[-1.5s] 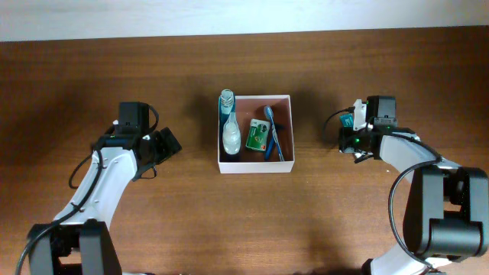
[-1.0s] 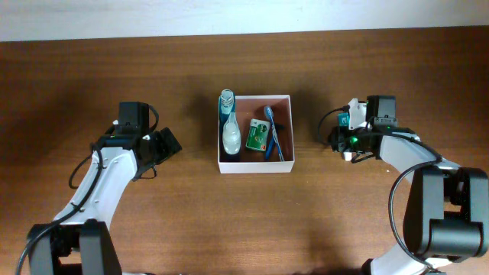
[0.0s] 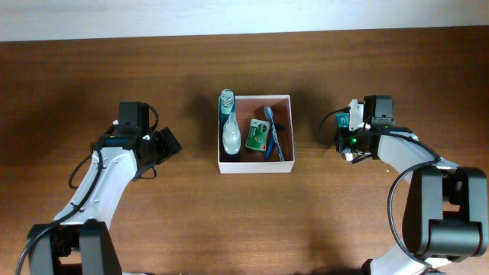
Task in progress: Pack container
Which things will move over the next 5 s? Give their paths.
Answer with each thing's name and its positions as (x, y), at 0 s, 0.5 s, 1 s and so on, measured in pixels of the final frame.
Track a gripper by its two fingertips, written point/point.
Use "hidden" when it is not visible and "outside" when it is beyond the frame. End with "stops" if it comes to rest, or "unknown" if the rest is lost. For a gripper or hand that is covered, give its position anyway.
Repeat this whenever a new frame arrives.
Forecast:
teal toothpaste tube: (346, 136) (345, 136) (344, 136) (343, 136) (344, 136) (343, 136) (343, 136) (341, 127) (325, 123) (294, 123) (271, 122)
robot's right gripper: (336, 142)/(350, 142) (334, 143)/(348, 142) (333, 143)/(347, 141) (331, 142)/(349, 141) (333, 142)/(347, 142) (337, 142)/(344, 142) (340, 142)/(343, 142) (339, 138)/(339, 139) (327, 125)/(328, 125) (291, 129)/(292, 129) (264, 126)/(264, 126)

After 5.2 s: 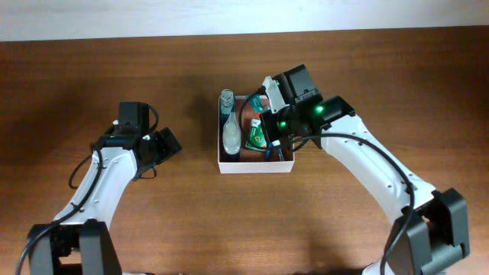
teal toothpaste tube: (265, 121) (264, 124) (263, 128) (262, 131) (265, 134) (271, 135) (277, 136) stops
robot's right gripper: (263, 125)/(263, 125) (263, 129)/(264, 129) (262, 132)/(262, 132) (260, 135)/(261, 135) (255, 138)/(267, 135) (282, 111)/(298, 108) (295, 108)/(332, 104) (295, 108)/(332, 104) (307, 101)/(347, 93) (340, 162)/(385, 150) (338, 167)/(381, 158)

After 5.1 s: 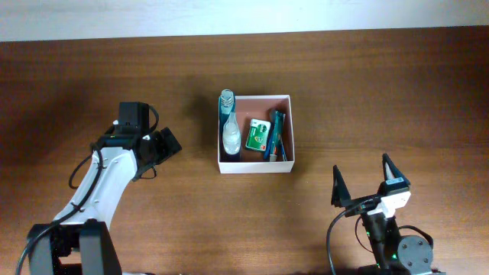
robot's left gripper: (144, 166)/(173, 146) (144, 166)/(173, 146) (144, 166)/(173, 146) (144, 166)/(173, 146) (143, 166)/(173, 145) (121, 143)/(154, 121) (103, 181)/(140, 160) (121, 206)/(154, 187) (129, 187)/(159, 174) (123, 178)/(160, 171) (123, 176)/(165, 174)
robot's right gripper: (336, 166)/(378, 157) (329, 171)/(368, 163) stops

